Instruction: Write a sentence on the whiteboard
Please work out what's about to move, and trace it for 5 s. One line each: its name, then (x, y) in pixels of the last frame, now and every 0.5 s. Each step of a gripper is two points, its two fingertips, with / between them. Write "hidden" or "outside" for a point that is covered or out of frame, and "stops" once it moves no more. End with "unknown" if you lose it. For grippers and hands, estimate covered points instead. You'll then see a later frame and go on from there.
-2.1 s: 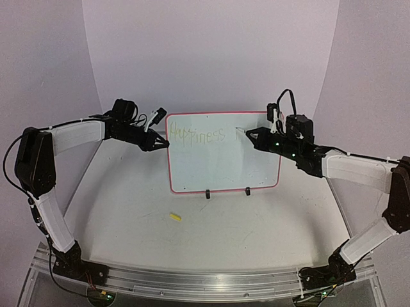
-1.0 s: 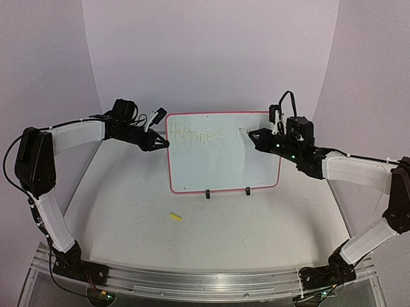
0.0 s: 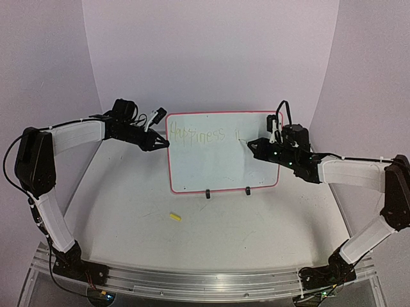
white marker pen: (247, 144) (249, 139) (250, 138) (251, 142) (257, 137) (260, 137) (260, 141) (261, 143) (261, 141) (258, 145) (258, 147)
right gripper: (247, 145)/(249, 142) (248, 140)/(250, 137) (249, 139)/(251, 136) (250, 143)/(252, 140) (257, 138)/(259, 135) (260, 139)/(261, 135) (260, 143)/(261, 140) (260, 144)/(262, 141) (261, 142)/(262, 139) (258, 146)/(260, 143) (258, 148)/(259, 145)

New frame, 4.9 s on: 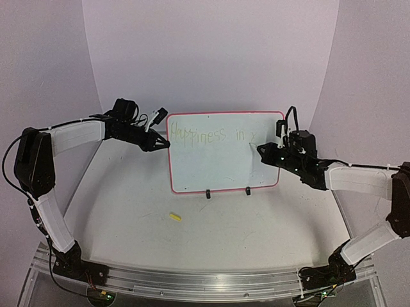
white marker pen: (257, 148) (265, 140) (265, 138) (263, 139) (263, 141) (265, 139) (266, 134) (265, 137) (266, 143) (267, 138) (269, 137)
right gripper: (257, 149)/(258, 146) (265, 141)/(266, 138) (265, 139)/(266, 136) (263, 140)/(264, 137) (263, 143)/(264, 139) (265, 140)/(266, 137) (266, 136)/(268, 133) (265, 138)/(267, 135) (266, 143)/(267, 140) (267, 139)/(268, 136) (268, 138)/(270, 135)

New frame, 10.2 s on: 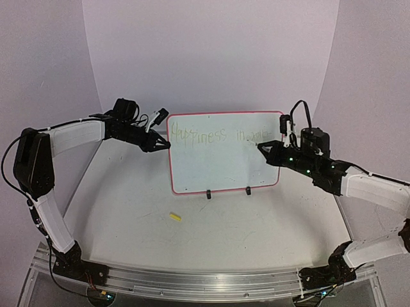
white marker pen: (258, 145) (211, 168) (189, 166) (189, 164) (185, 166) (187, 169) (190, 169) (193, 161) (192, 159) (192, 163) (191, 169)
right gripper: (258, 147)/(259, 144) (211, 170)/(212, 167) (189, 168)/(190, 165) (188, 166)/(189, 163) (185, 168)/(186, 164) (186, 171)/(187, 168) (189, 171)/(190, 168) (193, 163)/(194, 160) (192, 161)/(193, 158) (192, 165)/(192, 162) (191, 171)/(192, 168)

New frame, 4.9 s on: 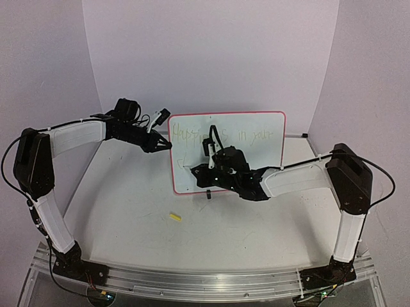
white marker pen: (191, 169) (192, 169) (195, 166) (197, 167) (197, 168) (197, 169) (200, 161) (201, 162) (201, 163) (202, 165) (203, 169)
right gripper: (191, 171)/(192, 168) (192, 171)/(193, 168) (195, 168)/(196, 165) (197, 169)/(197, 166) (197, 169)/(197, 166) (197, 171)/(198, 168) (200, 163)/(201, 160) (200, 164)/(201, 161) (201, 165)/(202, 162) (201, 167)/(203, 164) (203, 171)/(204, 168)

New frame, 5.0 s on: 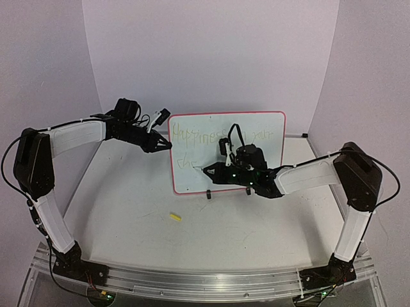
white marker pen: (203, 169) (204, 168) (205, 164) (207, 160) stops
right gripper: (203, 171)/(204, 168) (204, 170)/(205, 166) (205, 166)/(206, 163) stops

